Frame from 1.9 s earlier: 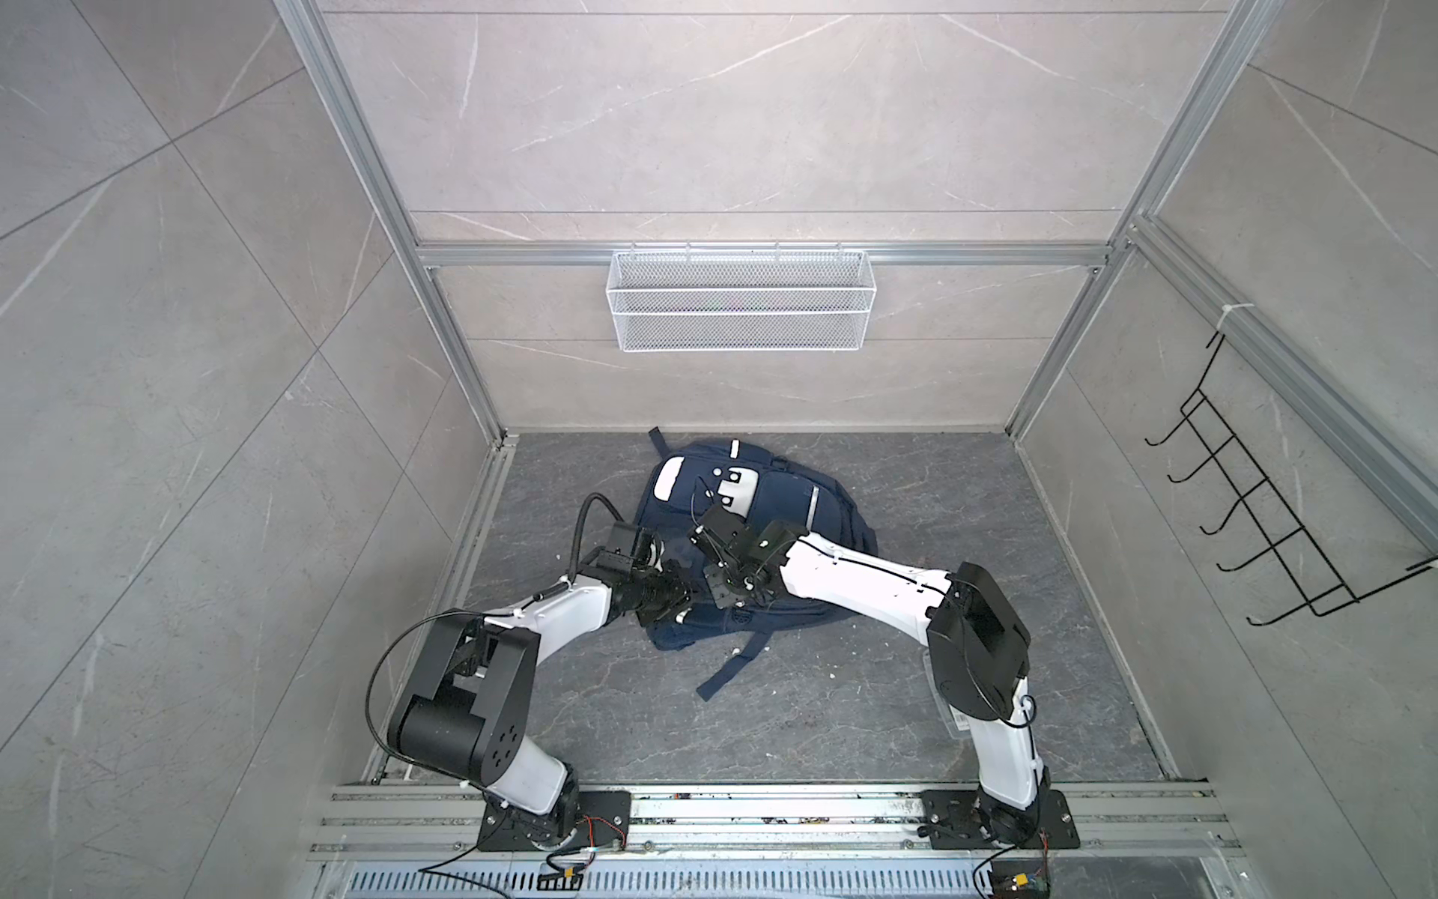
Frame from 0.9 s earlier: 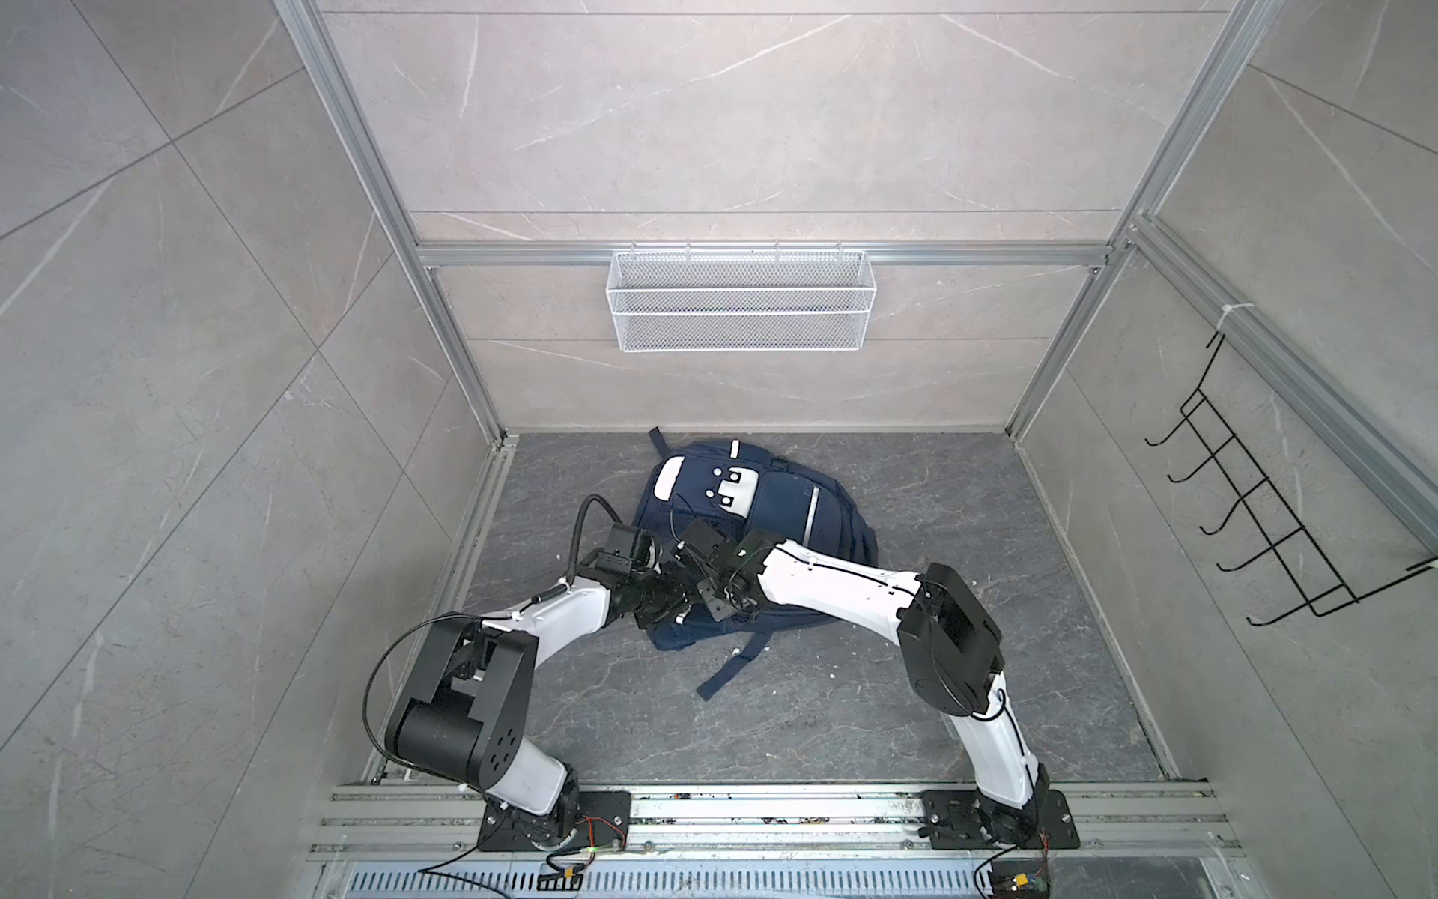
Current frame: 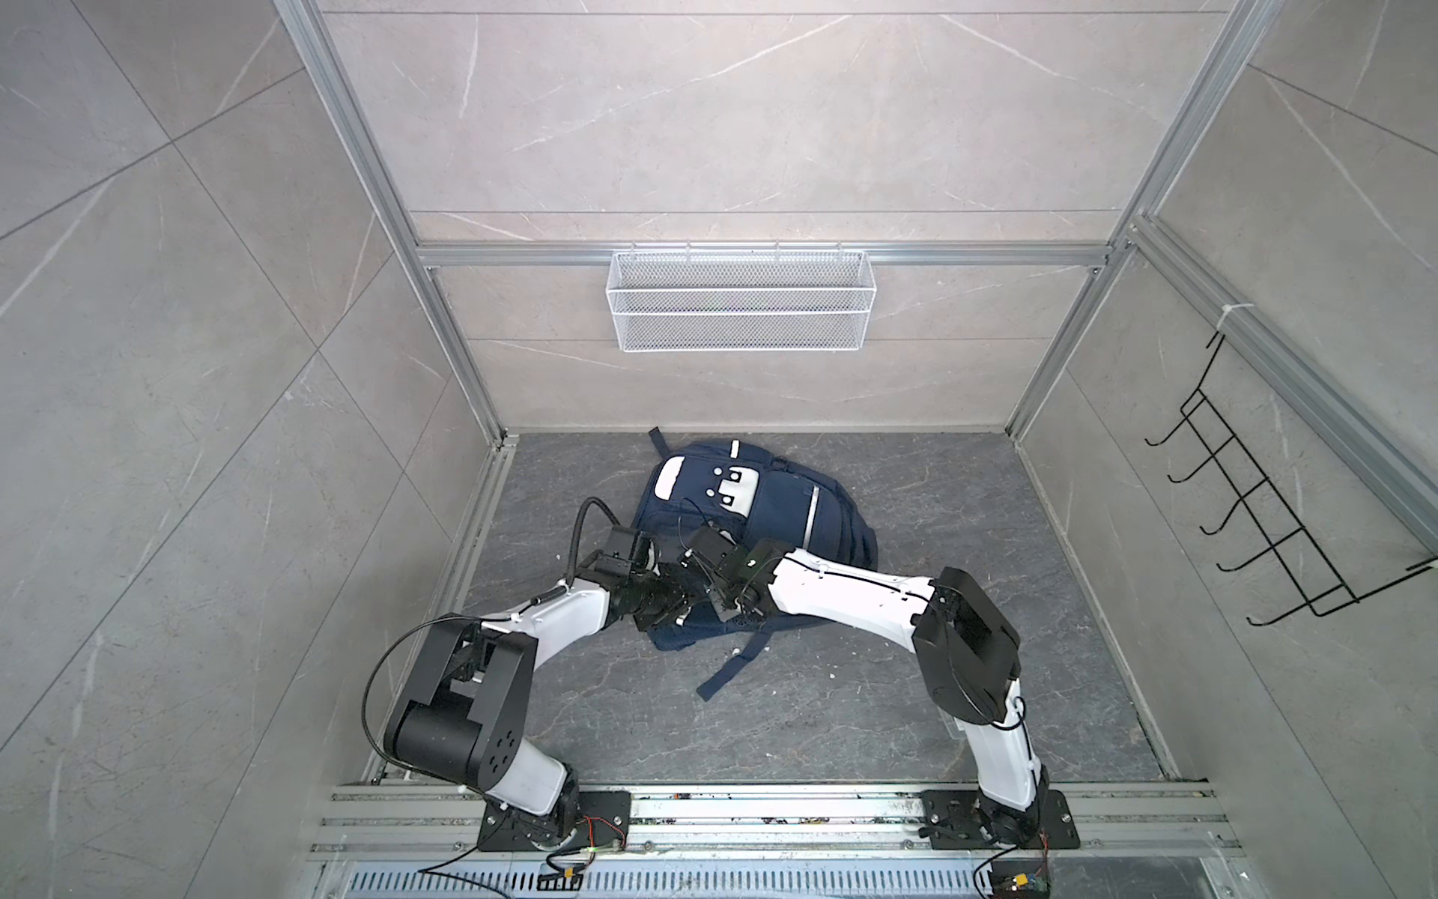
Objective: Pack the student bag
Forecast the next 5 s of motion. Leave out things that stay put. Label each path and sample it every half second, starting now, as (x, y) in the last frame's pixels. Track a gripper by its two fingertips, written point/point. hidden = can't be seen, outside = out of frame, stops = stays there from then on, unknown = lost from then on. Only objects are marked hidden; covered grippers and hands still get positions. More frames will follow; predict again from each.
robot's left gripper: (687, 607)/(699, 597) (687, 607)/(699, 598) (684, 609)/(695, 601) (685, 607)/(694, 598) (678, 600)/(687, 591) (670, 557)/(682, 545) (696, 594)/(717, 584) (726, 608)/(739, 602) (730, 596)/(732, 596) (703, 585)/(704, 584) (680, 575)/(680, 575)
robot's right gripper: (738, 585)/(743, 583) (754, 586)/(758, 585) (785, 604)/(789, 603) (852, 594)/(856, 594) (839, 602)/(842, 602) (786, 622)/(789, 621) (761, 617)/(764, 616) (755, 617)/(758, 617) (769, 616)/(772, 616) (824, 593)/(827, 593) (819, 597)/(822, 597)

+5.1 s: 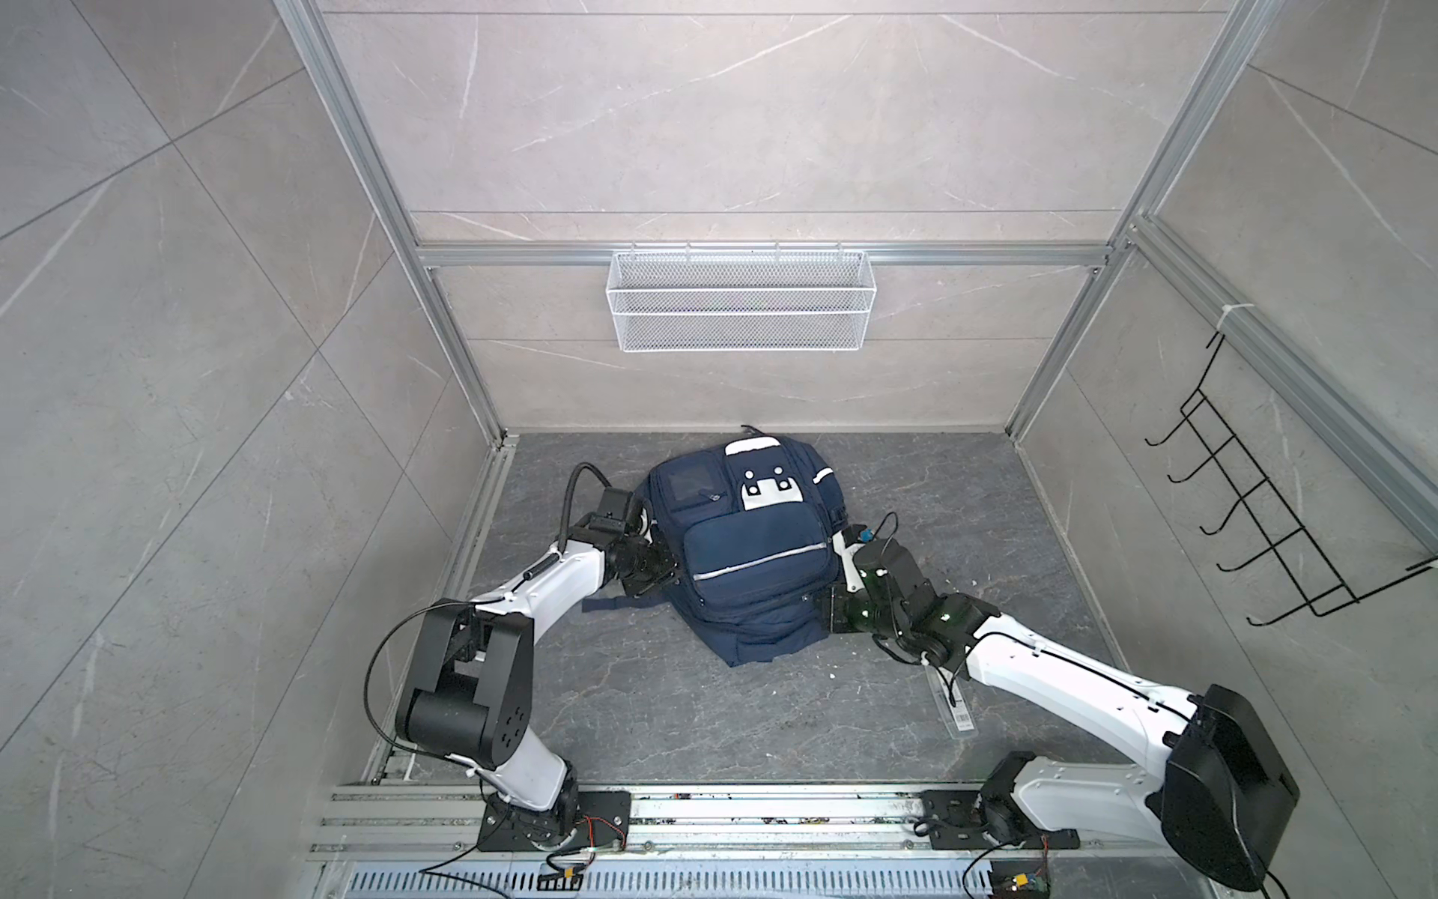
robot's left gripper: (679, 574)/(685, 570) (670, 583)/(694, 568) (699, 602)/(724, 588) (724, 614)/(748, 601) (732, 619)/(755, 605) (736, 628)/(759, 613) (733, 624)/(753, 610) (719, 608)/(724, 603) (688, 604)/(693, 599) (689, 600)/(697, 592) (675, 555)/(686, 544)
robot's right gripper: (813, 600)/(816, 600) (781, 612)/(784, 612) (776, 614)/(779, 614) (773, 616)/(776, 616) (774, 614)/(777, 614) (774, 614)/(777, 614) (774, 614)/(777, 613) (777, 612)/(780, 611) (848, 588)/(851, 588) (821, 610)/(824, 609) (742, 629)/(745, 628)

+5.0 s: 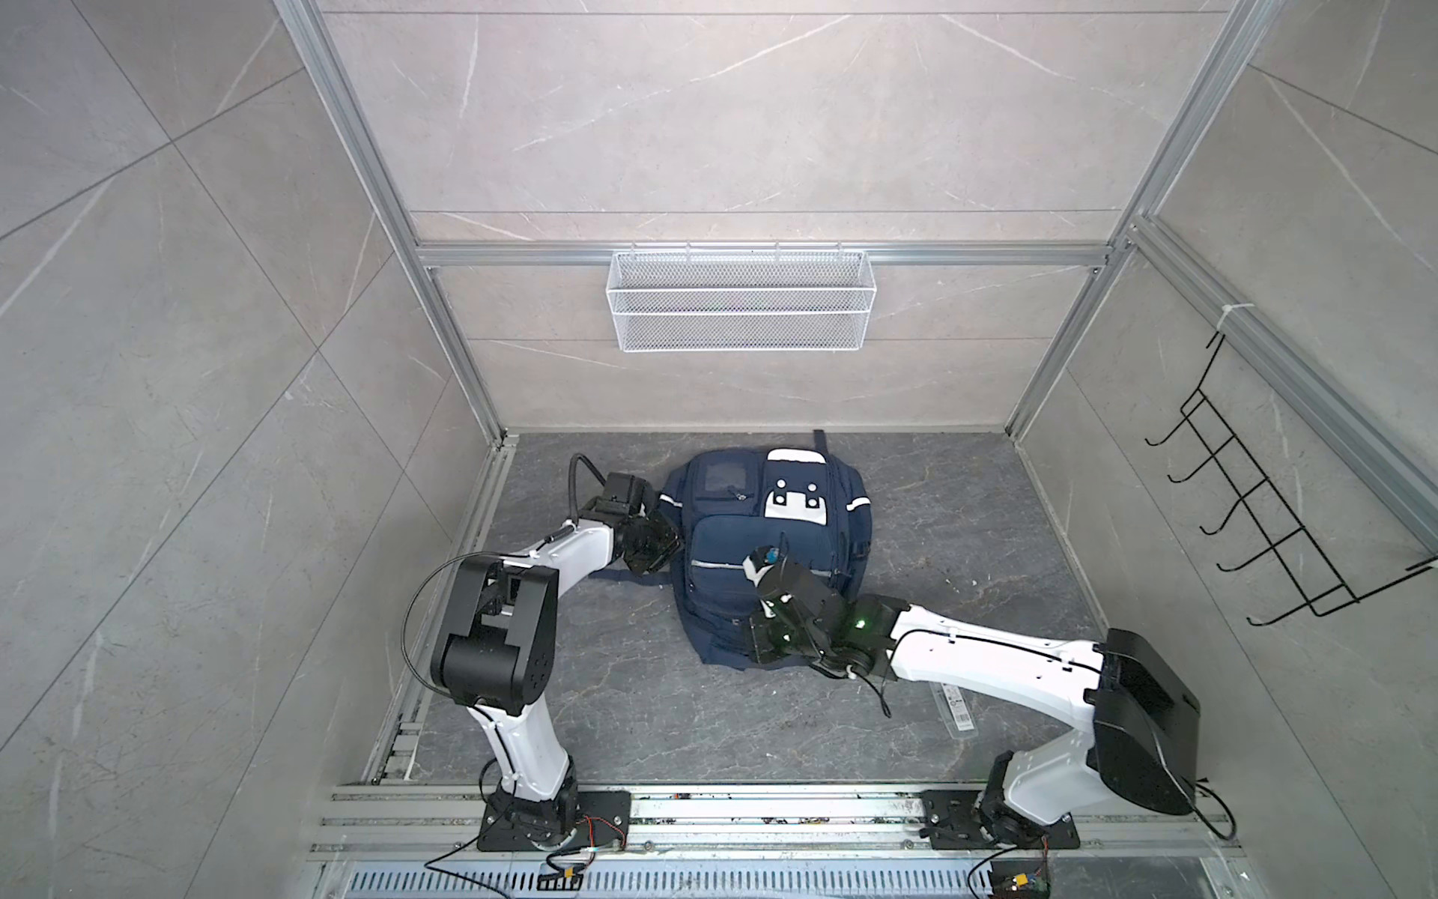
robot's left gripper: (675, 555)/(686, 544) (664, 564)/(682, 548) (684, 620)/(704, 603) (687, 627)/(706, 611) (677, 627)/(695, 612) (702, 609)/(722, 593) (760, 621)/(779, 604) (754, 621)/(772, 602) (719, 608)/(735, 589) (742, 593)/(748, 586) (704, 574)/(705, 572)
robot's right gripper: (742, 629)/(745, 628) (716, 630)/(719, 629) (717, 632)/(720, 631) (766, 656)/(769, 655) (845, 620)/(849, 620) stops

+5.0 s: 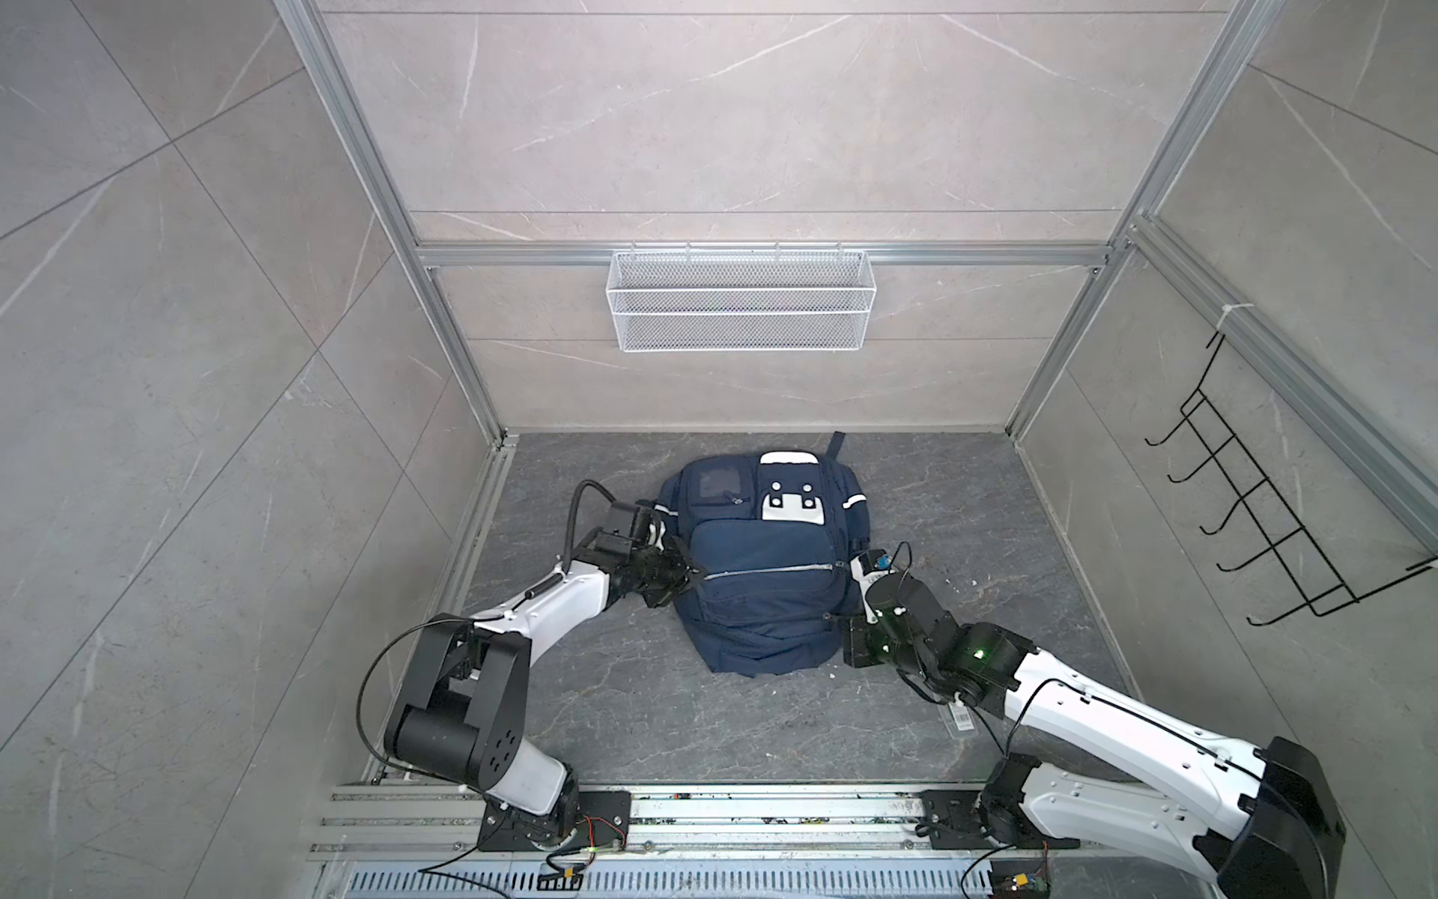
robot's left gripper: (698, 575)/(701, 573) (676, 573)/(678, 570) (678, 539)/(683, 534) (671, 558)/(690, 542) (704, 607)/(721, 587) (719, 594)/(719, 594) (709, 587)/(710, 587) (704, 594)/(705, 594) stops
robot's right gripper: (842, 624)/(844, 624) (843, 601)/(846, 601) (804, 626)/(807, 625) (765, 630)/(767, 629) (764, 631)/(766, 630) (767, 631)/(770, 629) (825, 596)/(828, 596) (834, 585)/(839, 585) (802, 591)/(827, 588) (771, 608)/(797, 603) (767, 613)/(784, 608)

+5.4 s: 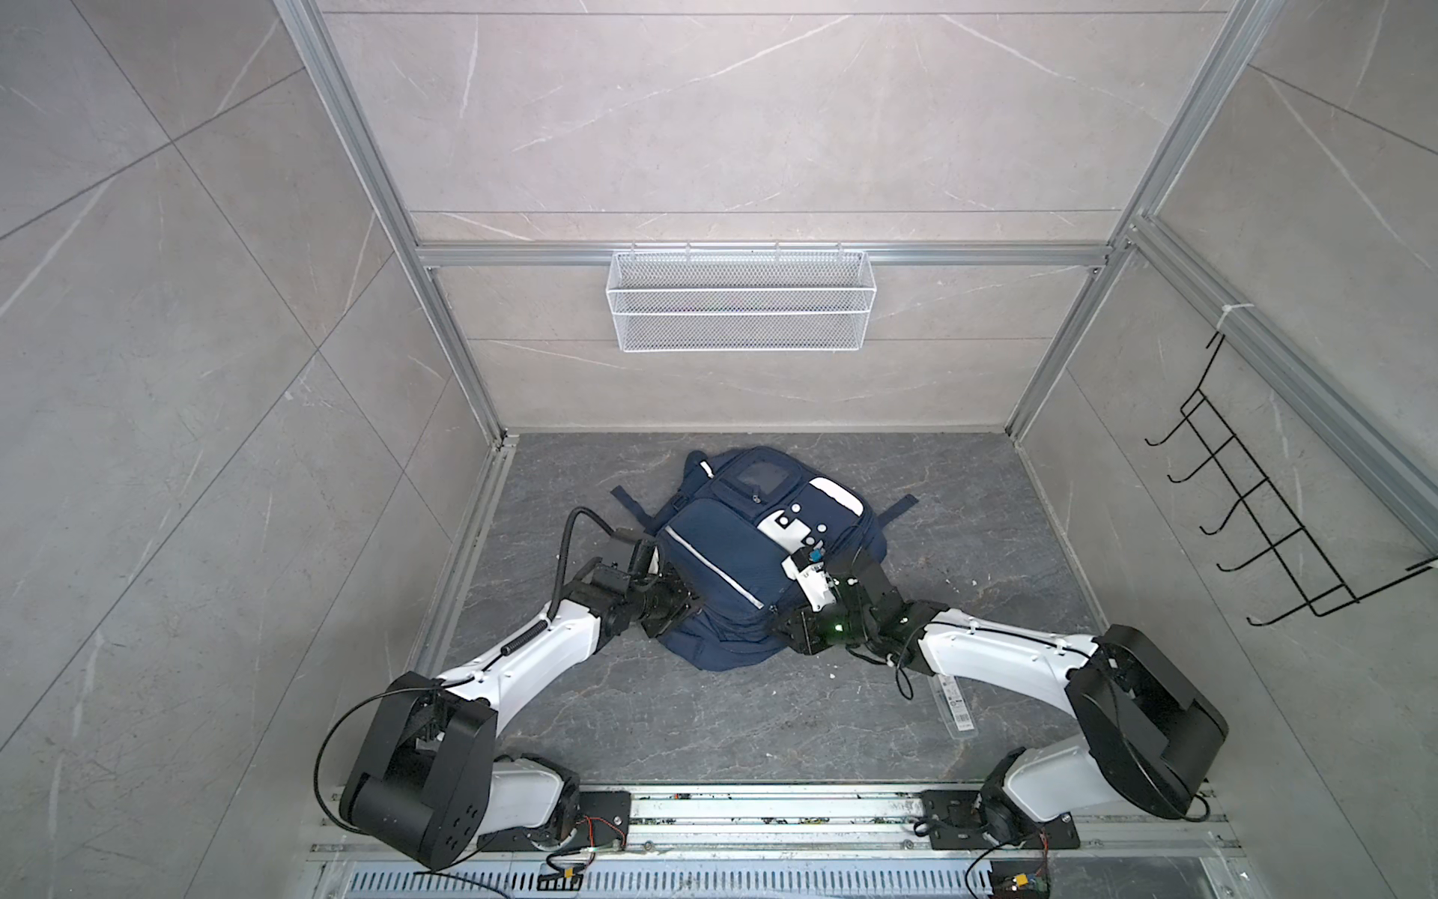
navy blue backpack: (755, 555) (755, 555) (755, 555) (757, 555) (763, 558) (763, 569) (771, 578) (781, 580) (793, 578) (806, 579) (809, 580)
robot's left gripper: (702, 600)/(703, 599) (703, 601)/(704, 600) (703, 601)/(704, 600) (705, 605)/(706, 604) (702, 609)/(703, 608) (686, 601)/(701, 588) (698, 584)/(712, 575) (697, 611)/(714, 602) (728, 603)/(729, 602) (740, 590)/(741, 589) (724, 586)/(733, 580)
robot's right gripper: (768, 630)/(779, 626) (776, 628)/(783, 625) (773, 630)/(778, 628) (767, 634)/(770, 633) (731, 660)/(734, 658) (738, 655)/(741, 654) (782, 662)/(785, 661) (800, 659)/(803, 658) (794, 669)/(797, 668) (758, 654)/(761, 653) (745, 614)/(747, 614)

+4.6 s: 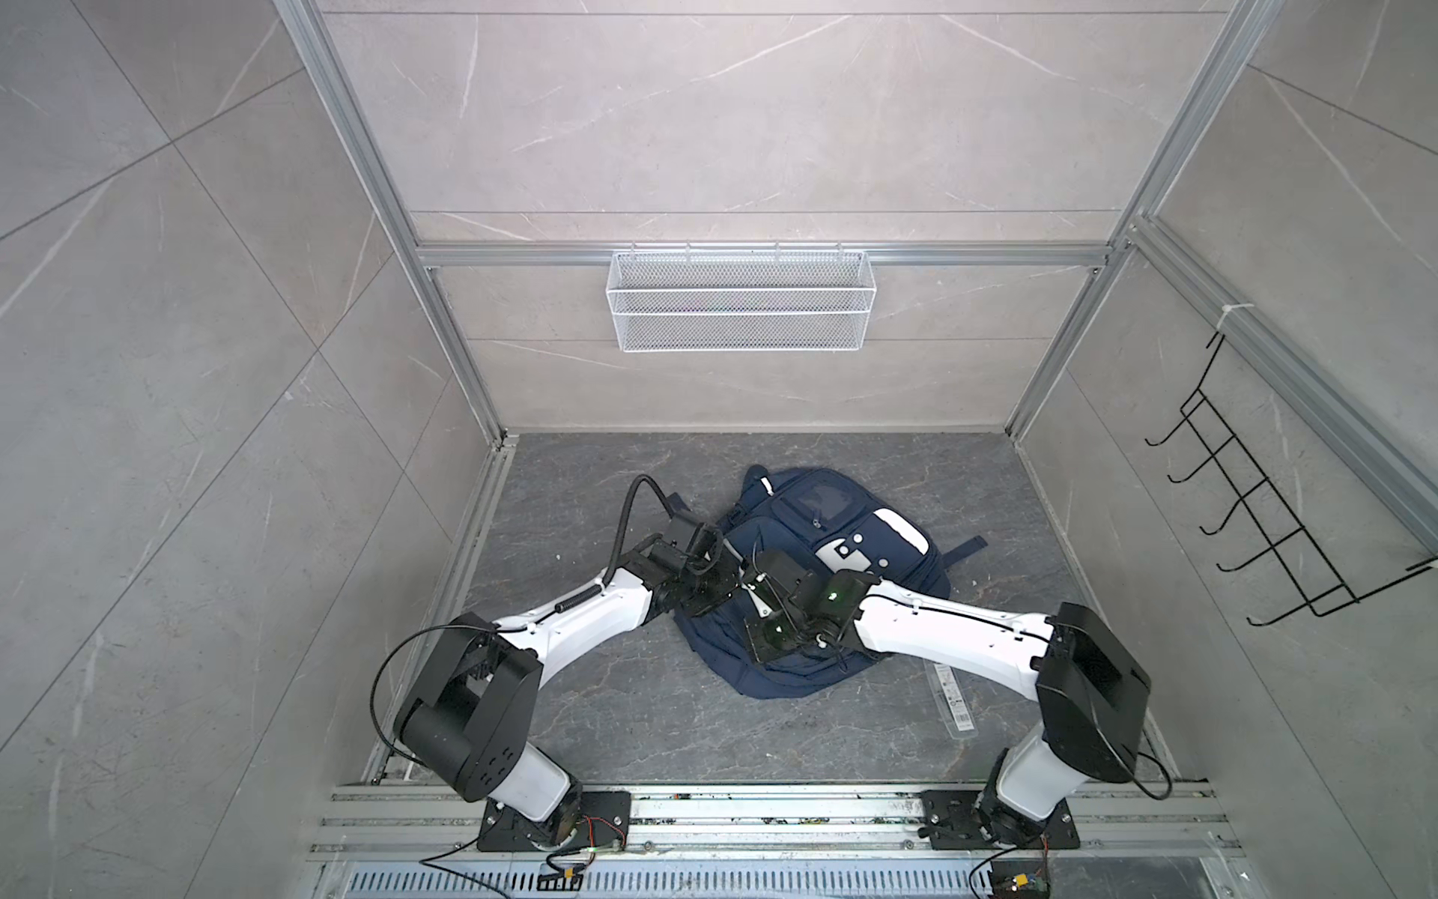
navy blue backpack: (809, 580) (809, 580) (827, 584) (836, 589) (836, 589) (830, 588) (793, 585) (735, 575) (735, 580) (753, 580) (778, 578)
robot's left gripper: (739, 588)/(740, 587) (716, 590)/(729, 581) (719, 536)/(737, 530) (739, 549)/(756, 547) (753, 532)/(772, 530) (774, 549)/(775, 549) (709, 561)/(710, 560) (682, 586)/(682, 585) (680, 582)/(680, 582) (684, 582)/(696, 573) (717, 585)/(734, 575)
robot's right gripper: (748, 643)/(751, 642) (752, 608)/(755, 608) (783, 634)/(786, 634) (796, 648)/(798, 648) (796, 651)/(799, 651) (797, 652)/(800, 652) (789, 645)/(792, 645) (760, 648)/(762, 648) (711, 658)/(714, 657) (749, 646)/(752, 645) (797, 647)/(800, 647)

